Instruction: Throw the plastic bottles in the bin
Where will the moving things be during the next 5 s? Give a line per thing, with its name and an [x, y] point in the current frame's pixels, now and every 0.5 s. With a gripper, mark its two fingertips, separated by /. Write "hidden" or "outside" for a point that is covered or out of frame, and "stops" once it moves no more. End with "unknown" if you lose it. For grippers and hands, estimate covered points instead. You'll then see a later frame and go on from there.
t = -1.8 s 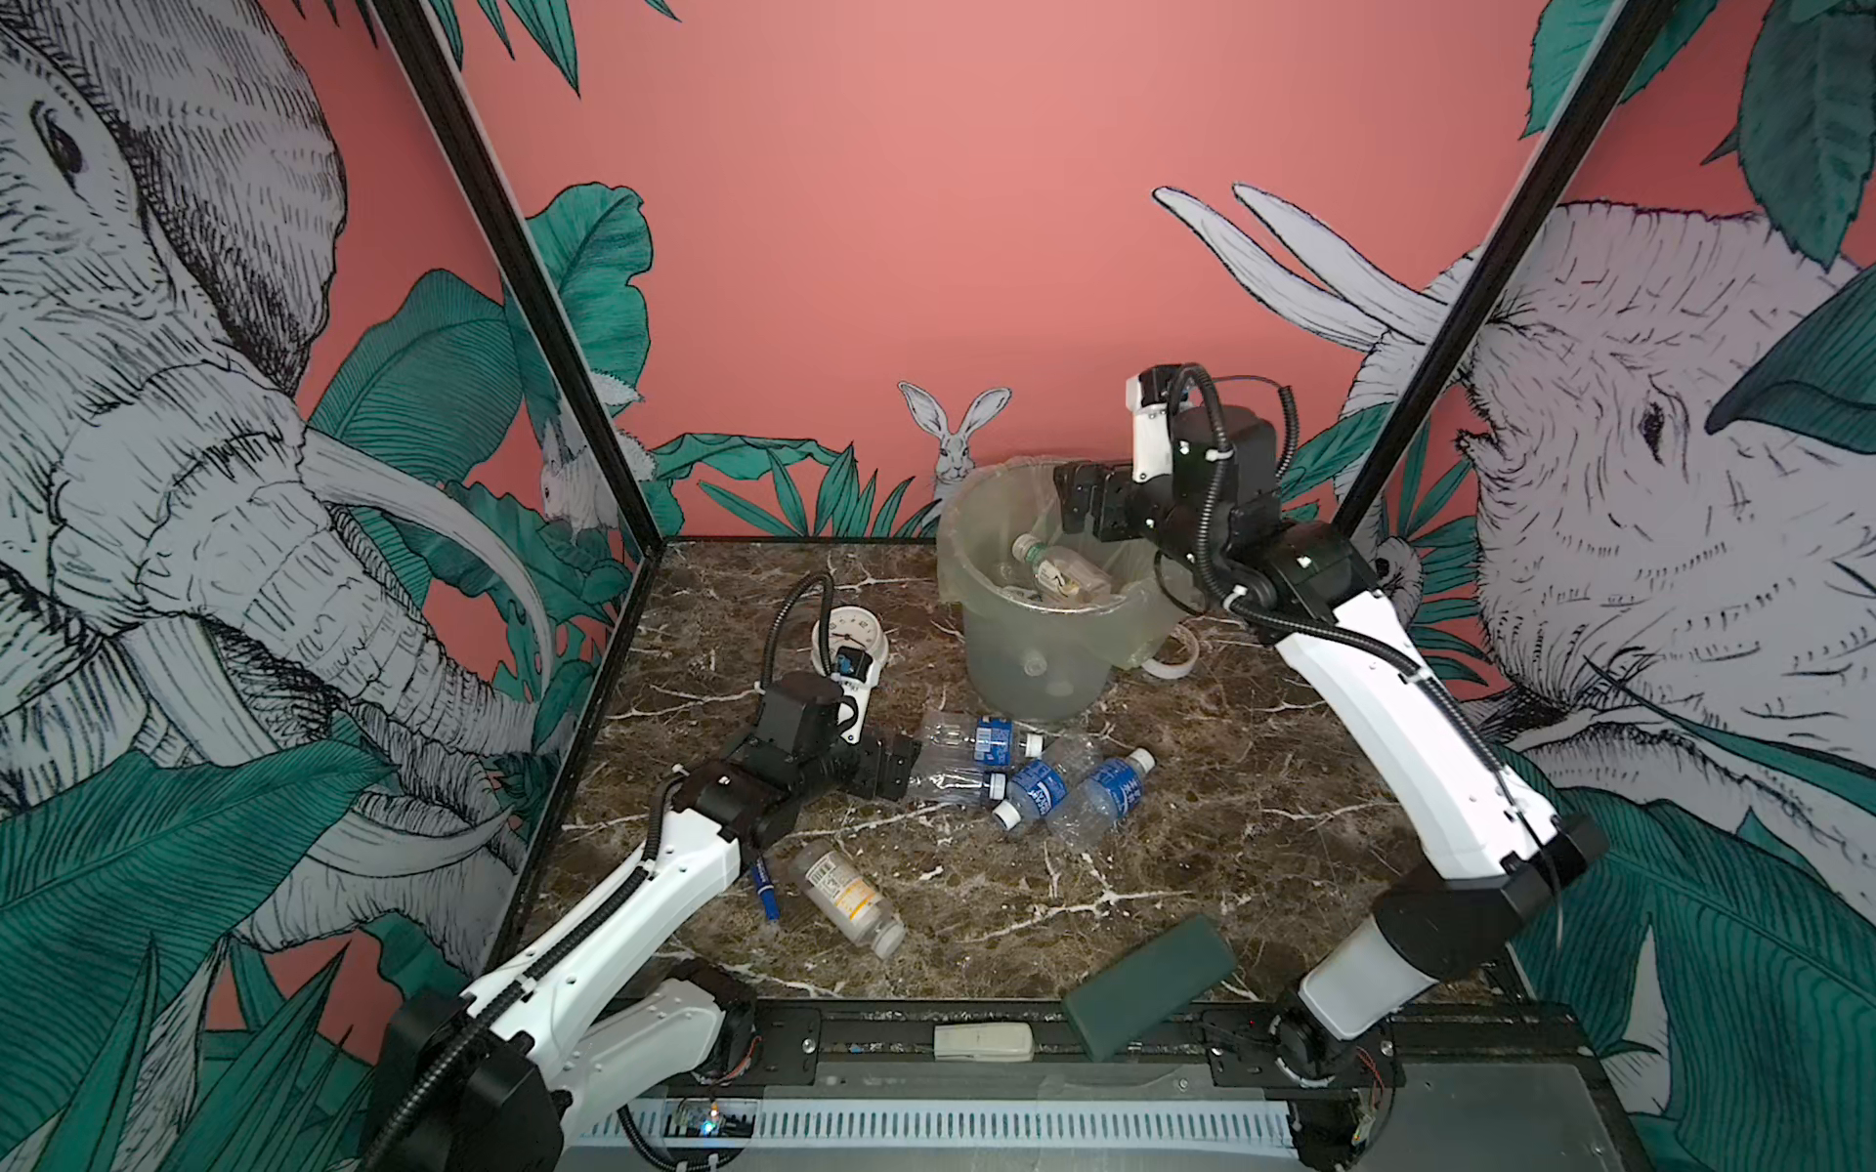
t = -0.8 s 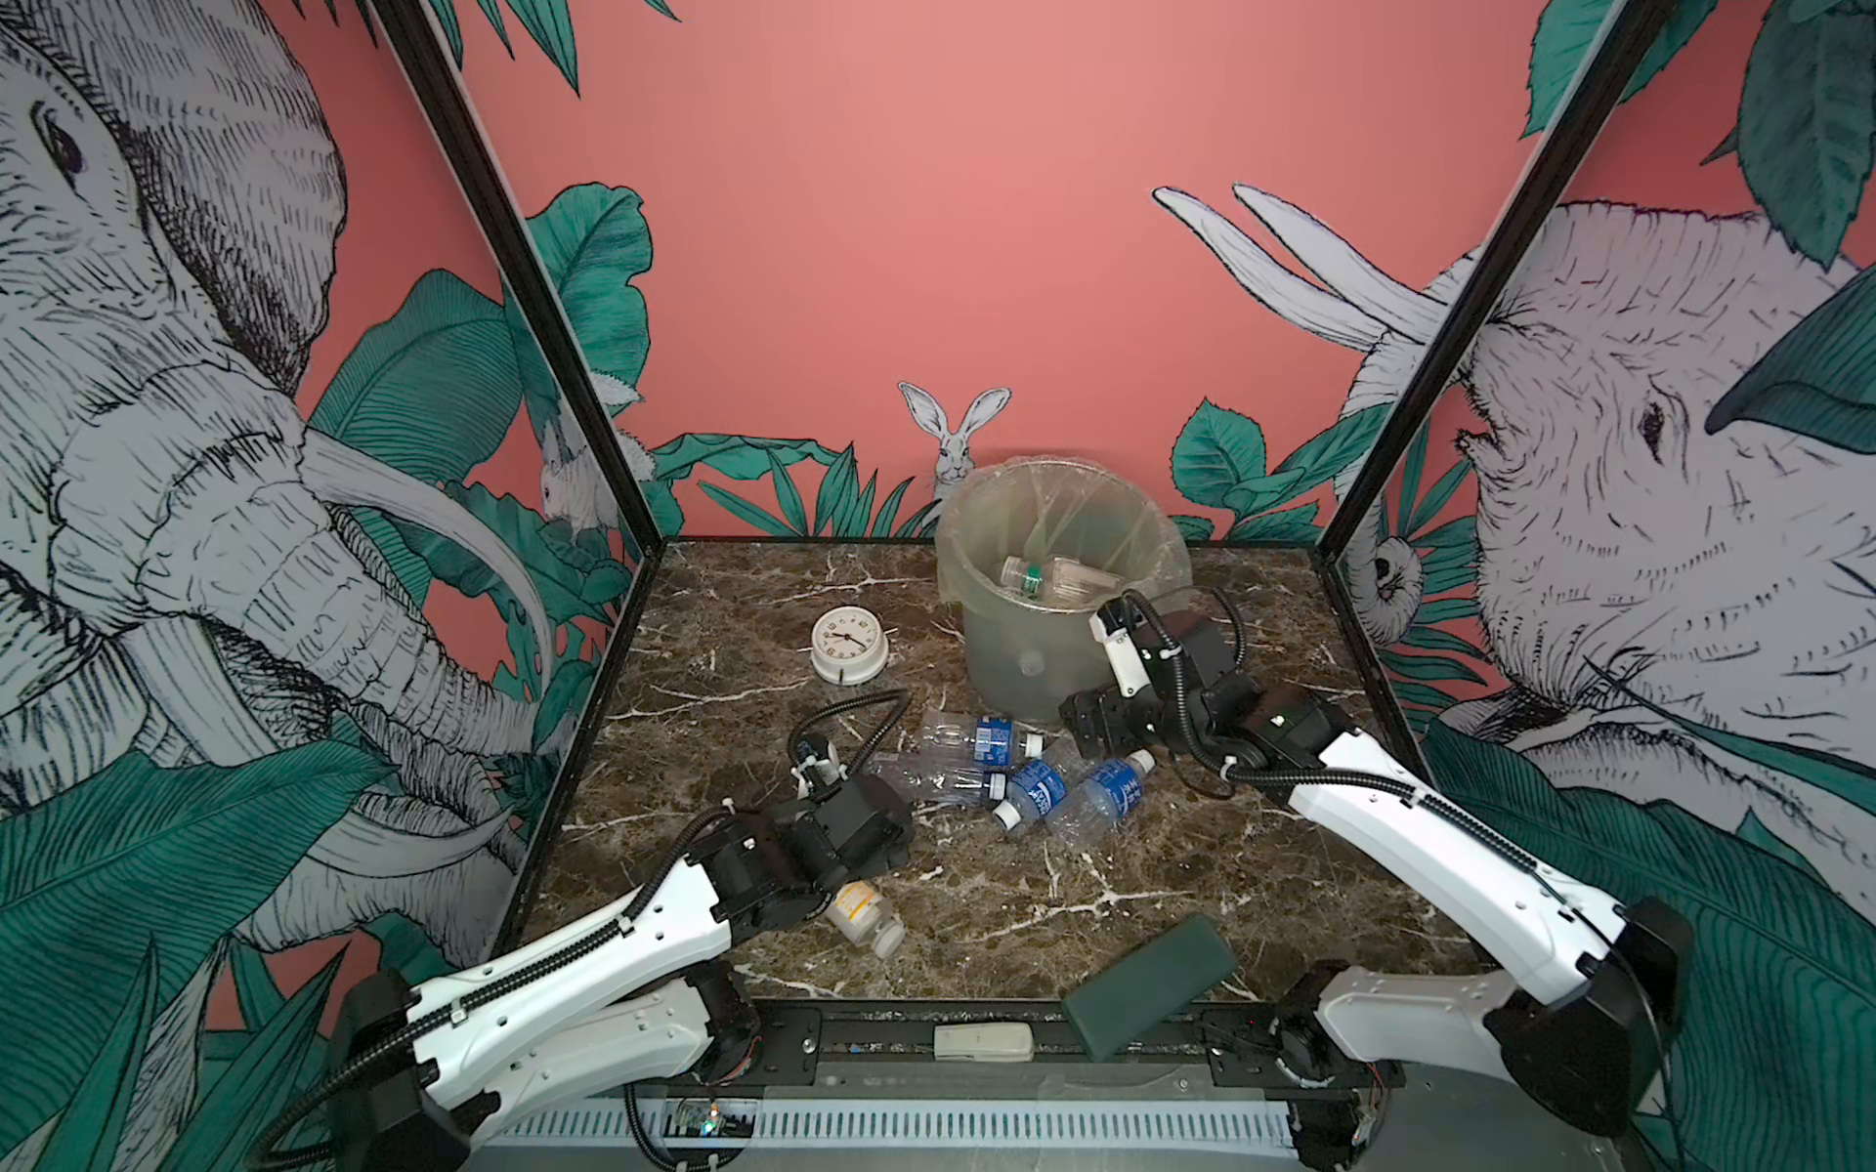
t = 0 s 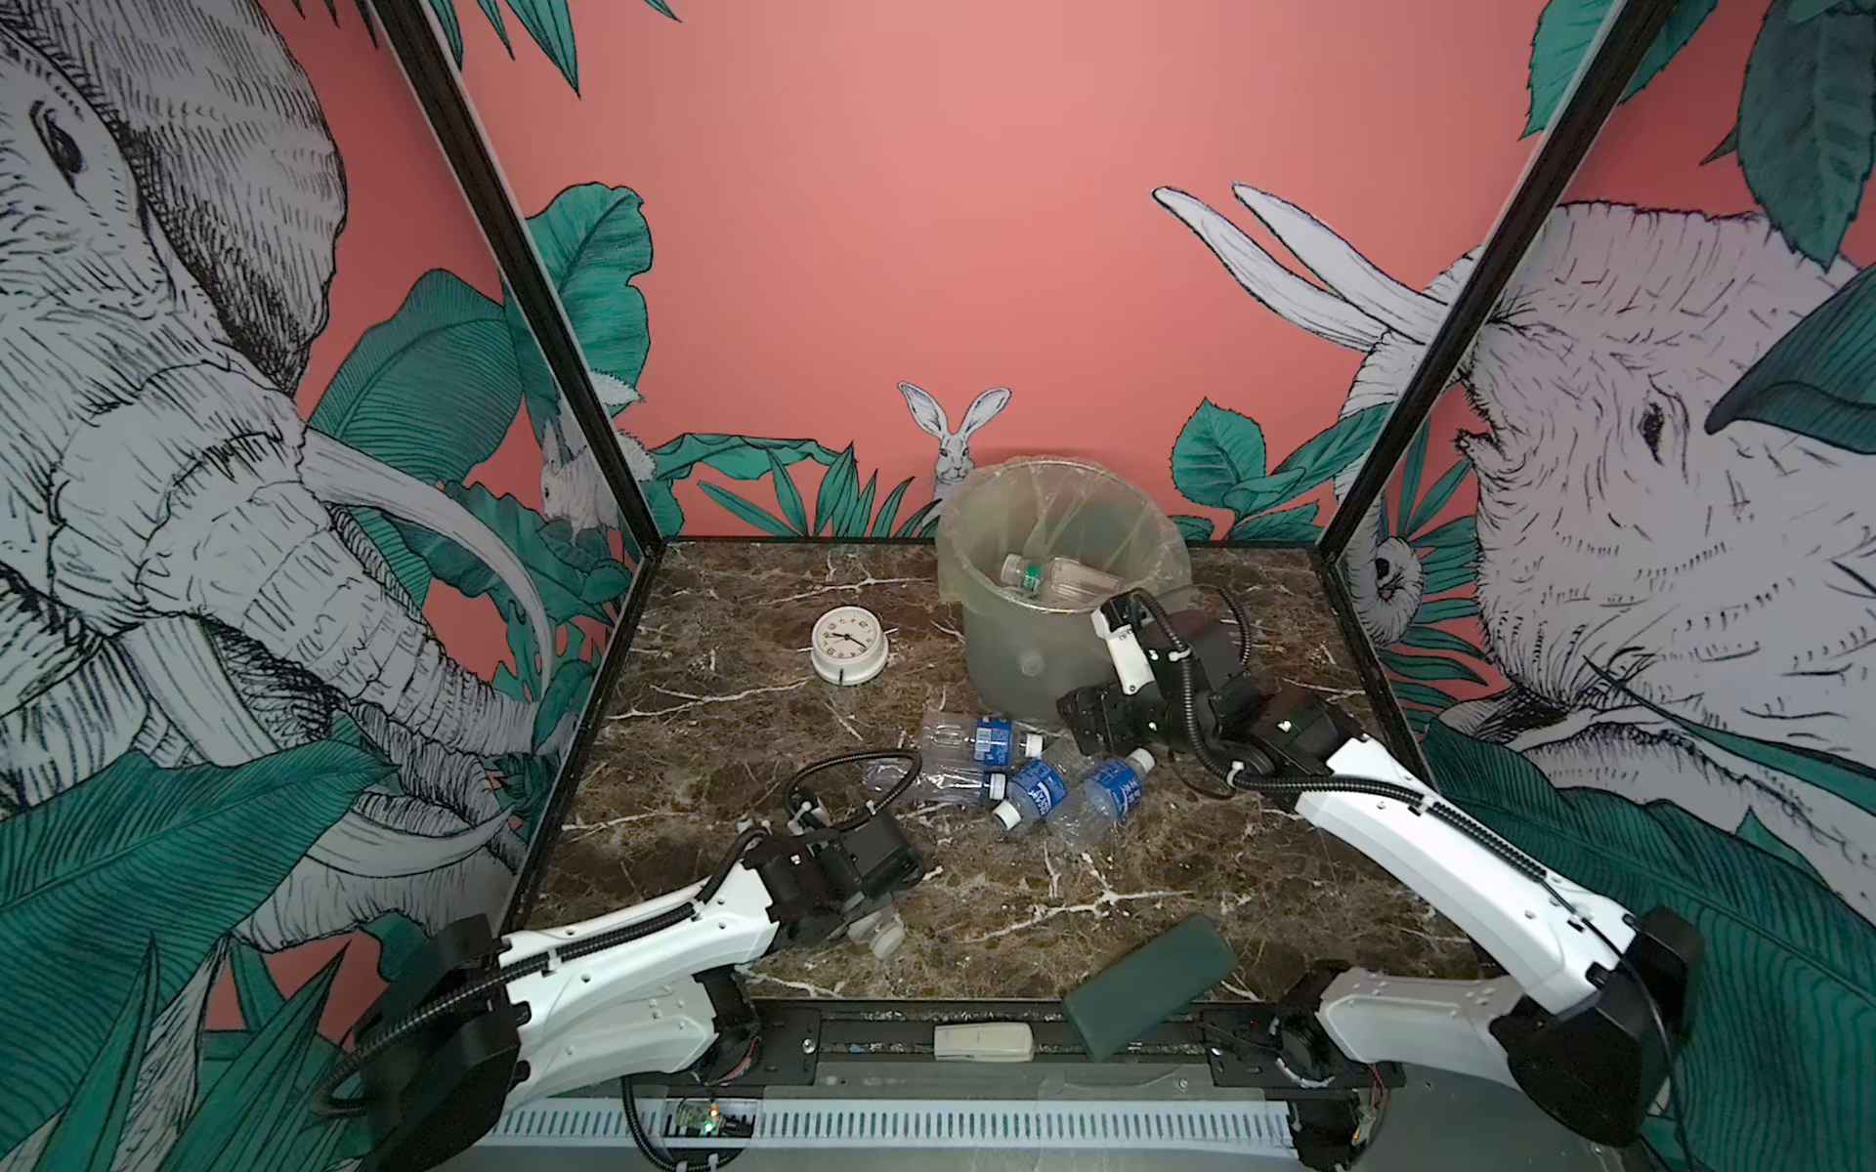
yellow-label plastic bottle: [856, 905] [865, 902] [865, 897] [865, 877] [869, 832] [889, 765] [964, 592] [1010, 528] [1036, 547] [1048, 558] [1046, 560]
left gripper: [912, 876]/[856, 917] [912, 873]/[853, 911] [910, 867]/[851, 904] [907, 857]/[850, 882] [907, 840]/[854, 835] [917, 802]/[867, 777] [984, 641]/[936, 615] [1059, 515]/[1024, 545] [1025, 519]/[1001, 583] [969, 598]/[948, 659] [947, 685]/[926, 739]
right gripper: [1058, 700]/[1082, 753] [1067, 718]/[1091, 771] [1082, 739]/[1104, 794] [1099, 757]/[1116, 813] [1115, 766]/[1128, 822] [1128, 766]/[1138, 822] [1133, 757]/[1144, 815] [1136, 743]/[1146, 802] [1122, 744]/[1129, 802] [1105, 750]/[1106, 807] [1096, 754]/[1089, 809]

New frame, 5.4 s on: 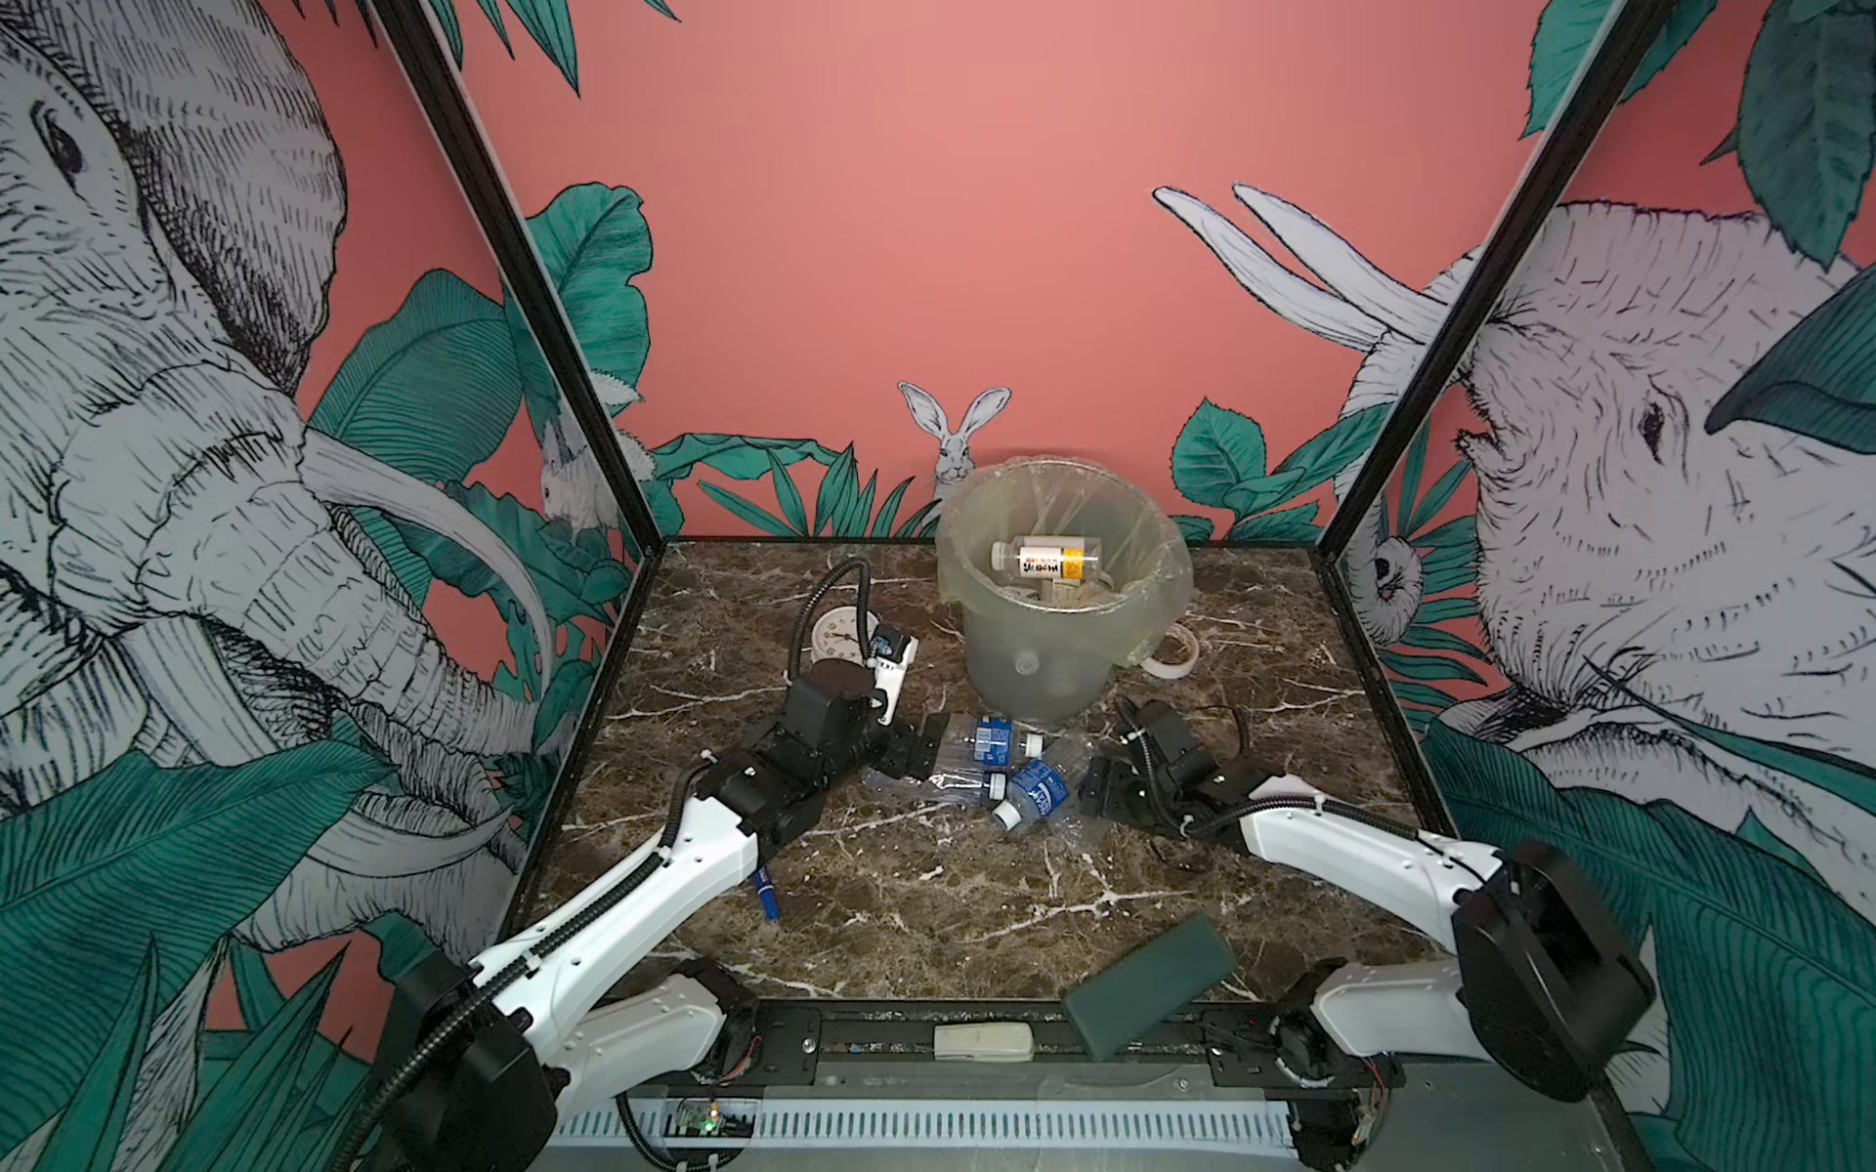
blue-label plastic bottle: [1111, 794] [1122, 794] [1130, 794] [1134, 795] [1147, 790] [1170, 772] [1185, 731] [1189, 600] [1123, 583] [1067, 583] [1067, 583]
left gripper: [947, 721]/[926, 779] [951, 734]/[928, 793] [951, 745]/[929, 802] [950, 761]/[929, 815] [952, 774]/[930, 826] [956, 776]/[932, 826] [956, 773]/[932, 823] [956, 771]/[932, 823] [957, 768]/[935, 820] [960, 763]/[940, 816] [970, 752]/[952, 808]
right gripper: [1093, 756]/[1085, 812] [1101, 767]/[1123, 807] [1105, 777]/[1155, 797] [1108, 789]/[1161, 797] [1123, 806]/[1173, 804] [1149, 814]/[1196, 808] [1162, 777]/[1213, 774] [1160, 638]/[1217, 646] [1134, 565]/[1166, 604] [1112, 531]/[1121, 597] [1100, 638]/[1112, 696]

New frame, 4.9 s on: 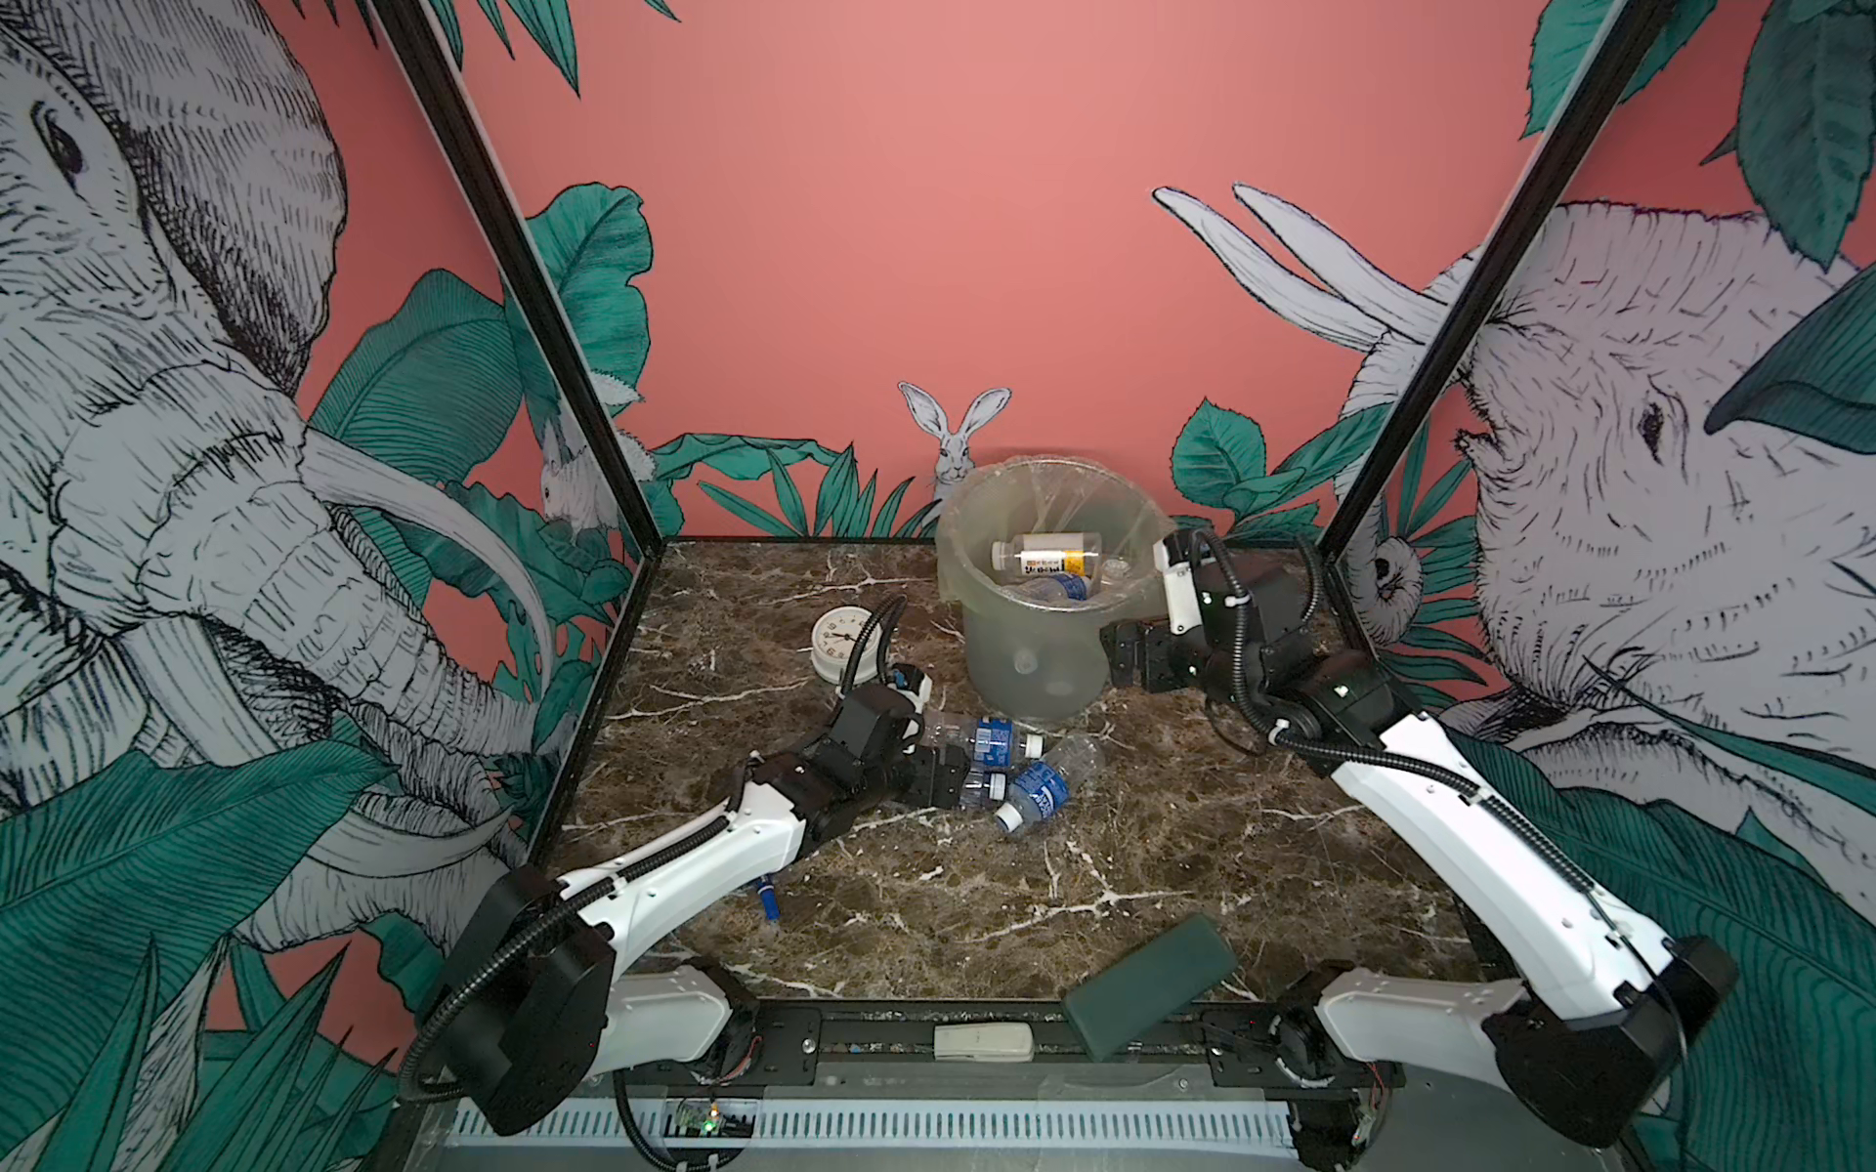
blue-label plastic bottle: [1044, 782] [1044, 782] [1044, 782] [1045, 783] [1053, 788] [1067, 797] [1081, 801] [1097, 809] [1125, 810] [1148, 787] [1171, 734]
right gripper: [1102, 627]/[1114, 686] [1088, 709]/[1096, 765] [1073, 731]/[1074, 781] [1039, 741]/[1069, 785] [1038, 753]/[1080, 786] [1049, 762]/[1096, 788] [1055, 786]/[1107, 792] [1070, 807]/[1123, 800] [1103, 827]/[1154, 817] [1133, 823]/[1183, 811] [1151, 778]/[1204, 770]

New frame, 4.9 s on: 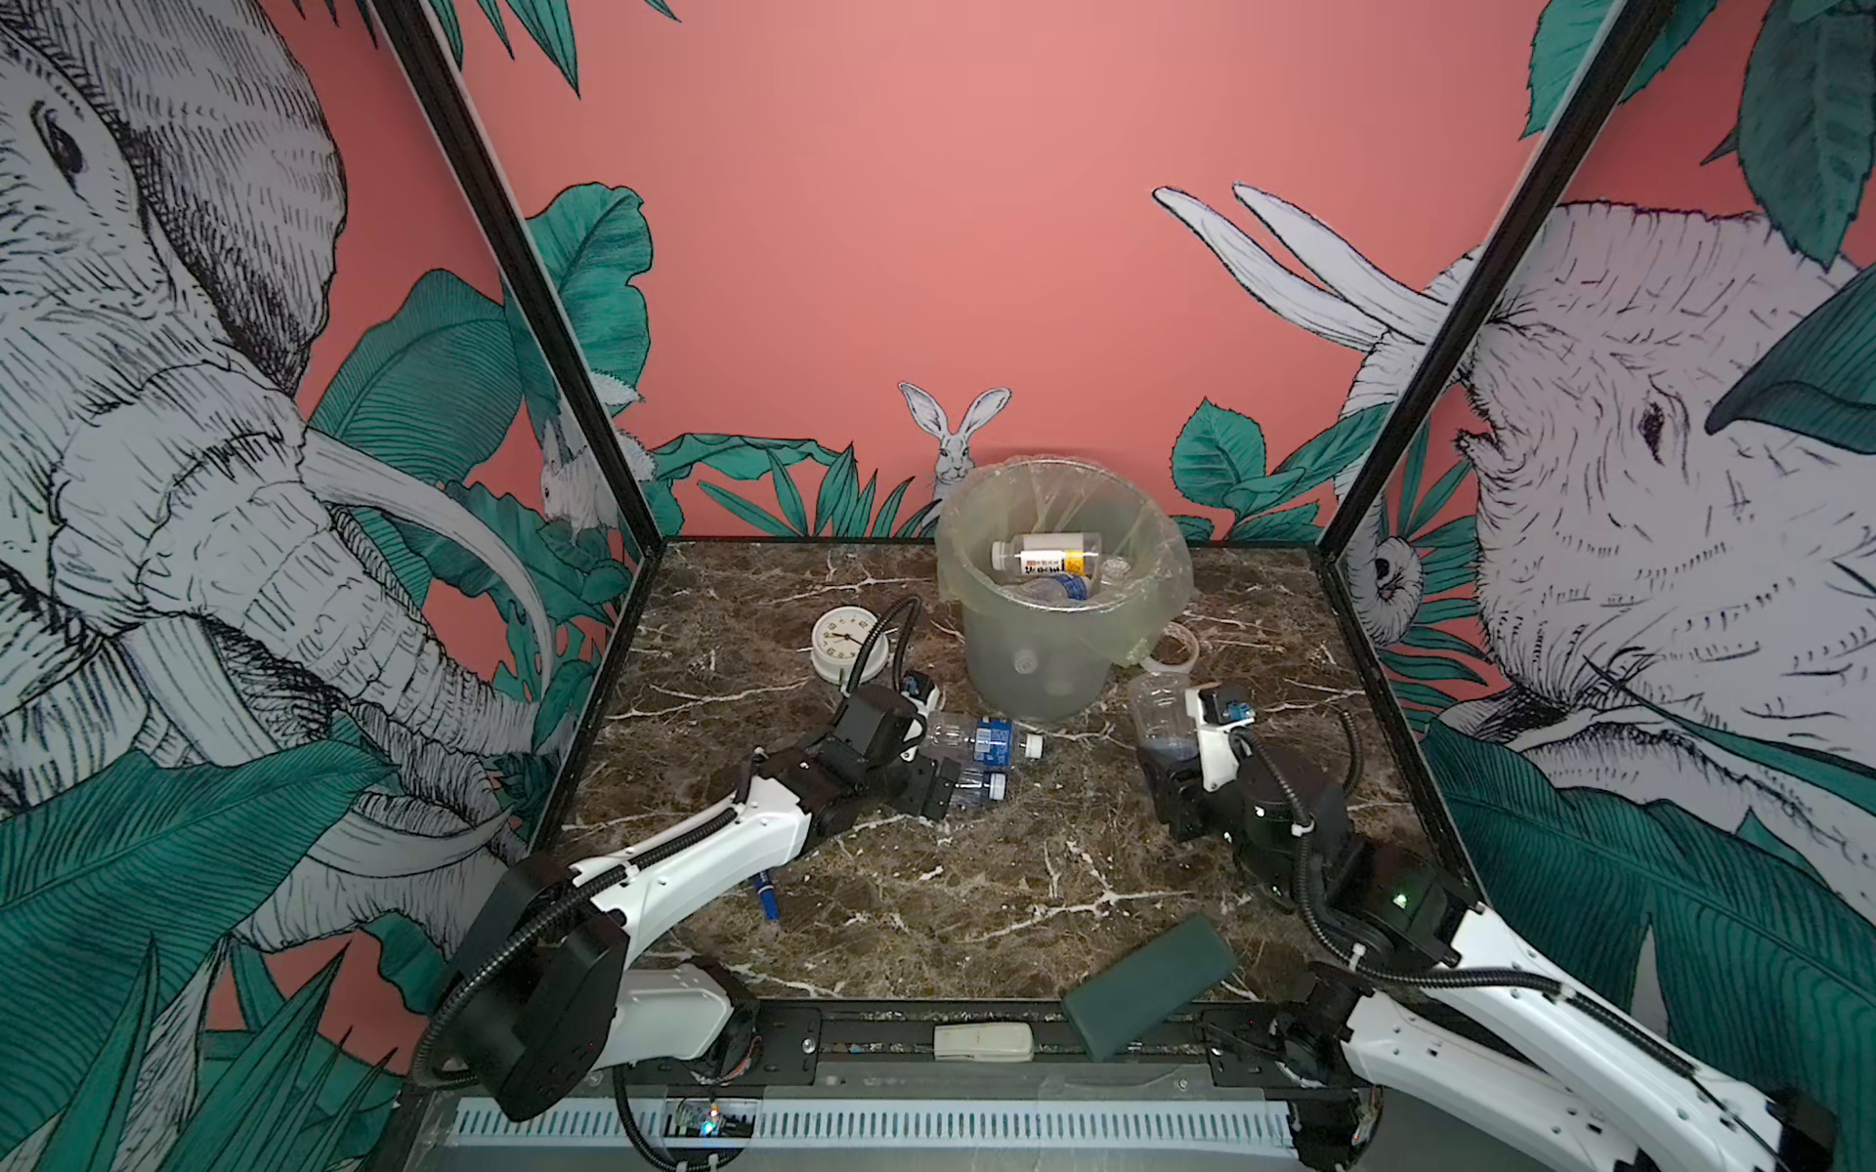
blue-label plastic bottle: [1167, 747] [1153, 606] [1091, 503] [1046, 549] [1032, 553] stops
left gripper: [961, 765]/[941, 820] [959, 769]/[938, 824] [956, 774]/[934, 828] [940, 766]/[920, 817] [905, 751]/[895, 796] [881, 741]/[875, 790] [871, 740]/[865, 793] [869, 744]/[864, 799] [866, 751]/[861, 805] [865, 758]/[858, 812] [876, 764]/[865, 819]
right gripper: [1152, 797]/[1202, 785] [1122, 634]/[1181, 639] [1082, 487]/[1120, 523] [1051, 539]/[1065, 598] [997, 658]/[1022, 704] [953, 731]/[988, 774] [925, 763]/[962, 806] [923, 769]/[937, 813] [929, 765]/[913, 815] [929, 774]/[910, 823] [974, 790]/[952, 832]

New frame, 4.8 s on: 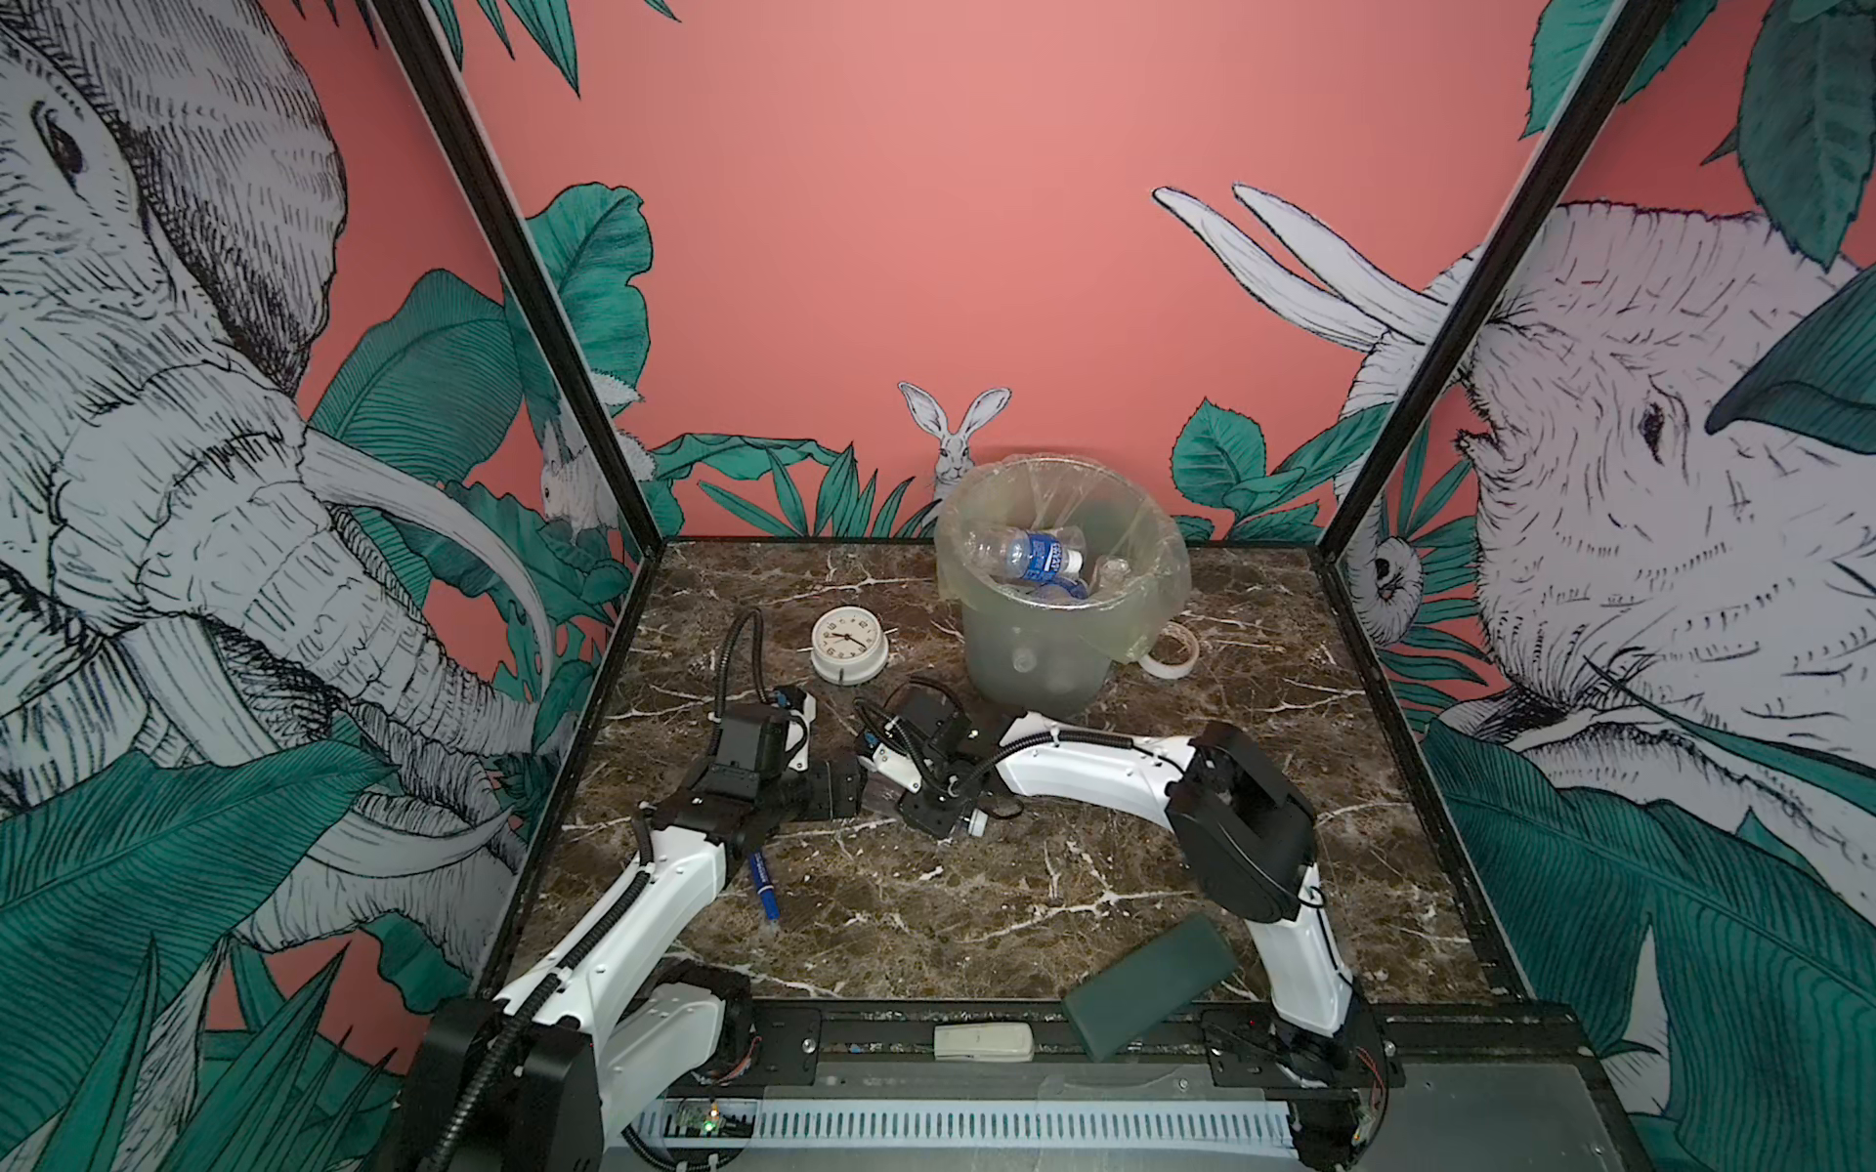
clear plastic bottle: [920, 794] [994, 800] [1089, 771] [1150, 723] [1182, 607] [1112, 492] [1066, 536] stops
left gripper: [865, 762]/[856, 817] [894, 768]/[879, 820] [923, 760]/[906, 813] [934, 757]/[914, 809] [935, 754]/[915, 806] [933, 758]/[912, 811] [935, 751]/[914, 804] [961, 725]/[937, 775] [986, 726]/[960, 768] [1000, 741]/[974, 784] [977, 772]/[999, 809]
right gripper: [938, 779]/[918, 826] [1029, 806]/[1003, 841] [1085, 796]/[1120, 792] [1136, 764]/[1185, 754] [1160, 646]/[1215, 646] [1078, 475]/[1091, 528] [1122, 489]/[1126, 556] [1152, 592]/[1152, 654] [1162, 659]/[1167, 720] [1166, 676]/[1172, 740] [1162, 682]/[1170, 744]

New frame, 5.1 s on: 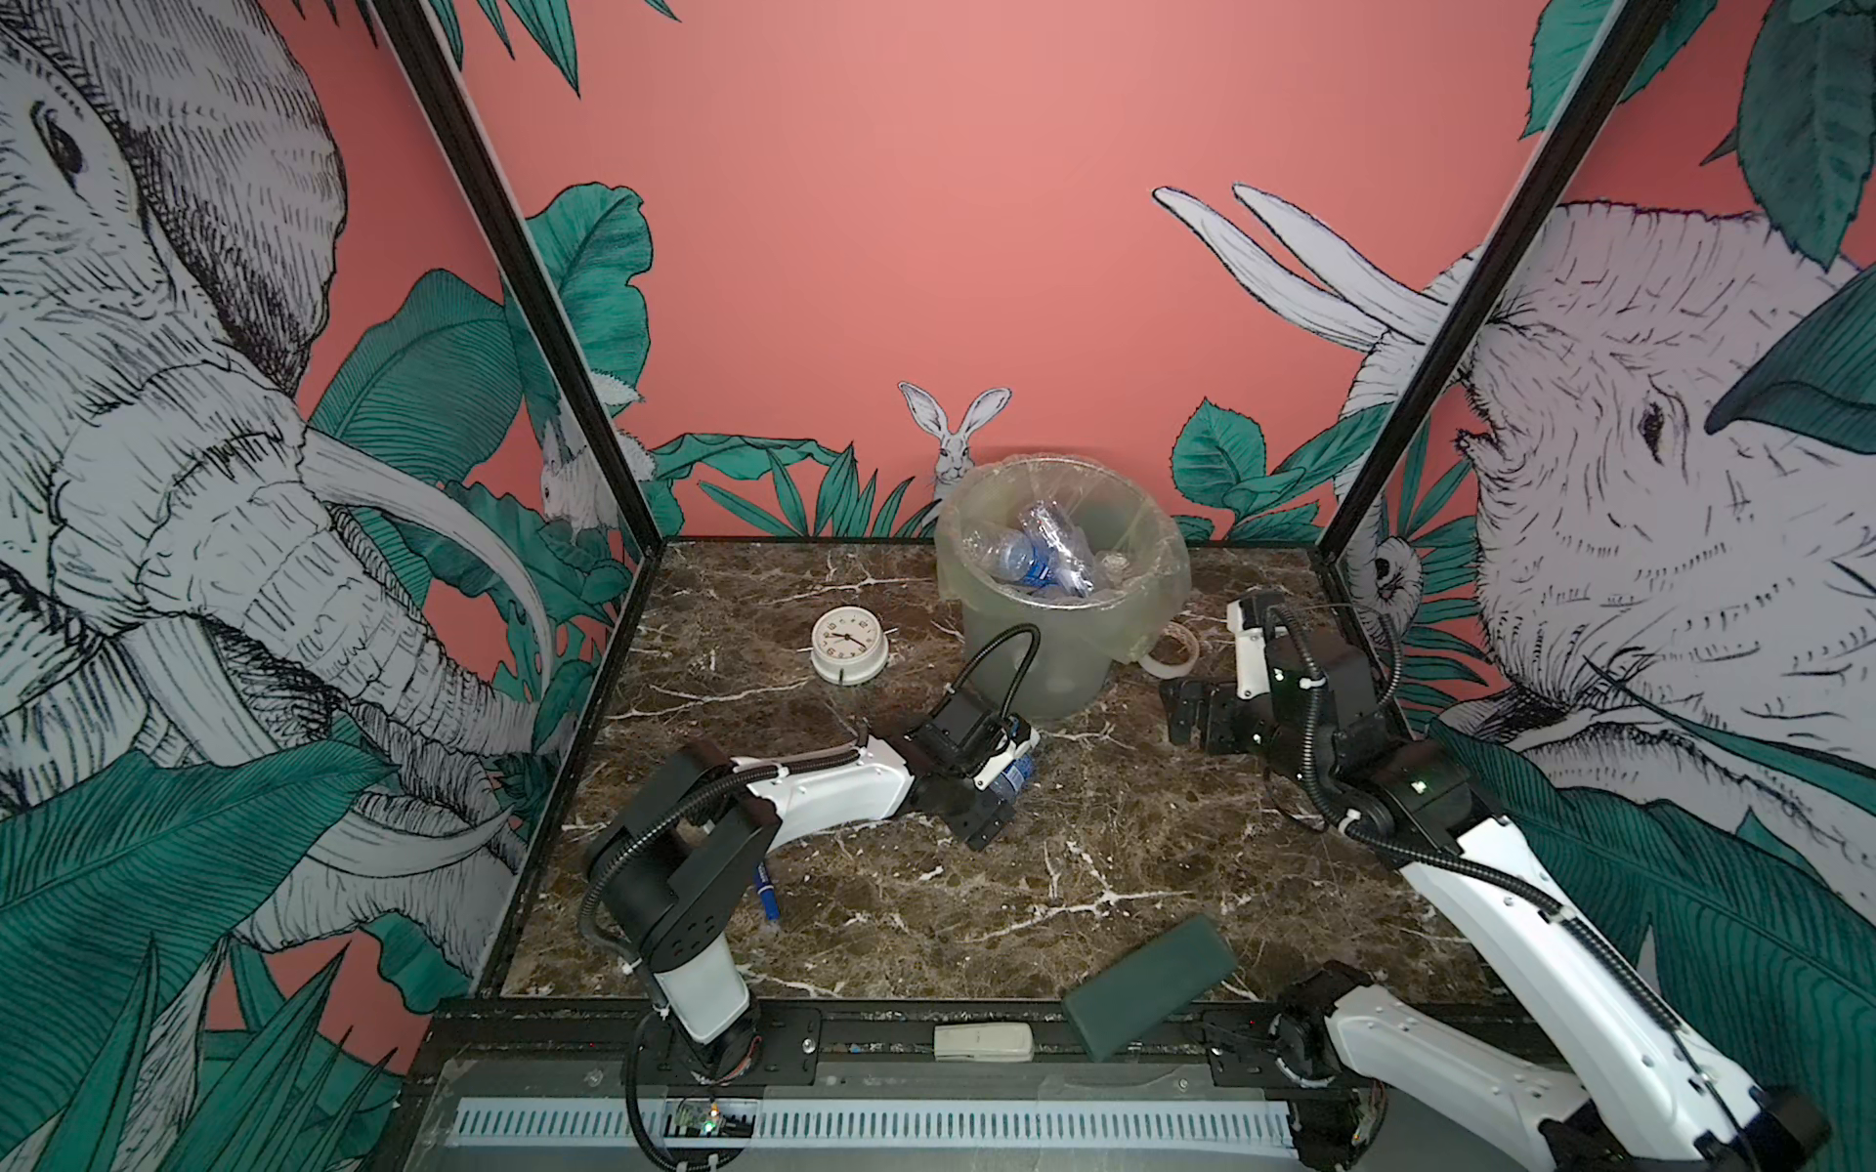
small blue-label plastic bottle: [997, 776] [997, 776] [997, 776] [993, 777] [973, 775] [947, 743] [949, 661] [1035, 569] [1102, 547] [1115, 544] [1129, 542]
left gripper: [970, 779]/[1005, 815] [970, 779]/[1005, 814] [970, 776]/[1005, 812] [961, 781]/[997, 816] [937, 791]/[973, 821] [909, 774]/[948, 797] [911, 700]/[957, 721] [1007, 580]/[1033, 617] [1052, 536]/[1046, 594] [972, 573]/[966, 630] [891, 609]/[885, 665]
right gripper: [1161, 683]/[1169, 744] [1158, 700]/[1169, 761] [1158, 711]/[1169, 770] [1157, 718]/[1169, 778] [1154, 723]/[1165, 782] [1149, 720]/[1158, 779] [1149, 716]/[1158, 777] [1157, 712]/[1164, 772] [1166, 710]/[1173, 768] [1172, 703]/[1176, 760] [1178, 697]/[1178, 753]

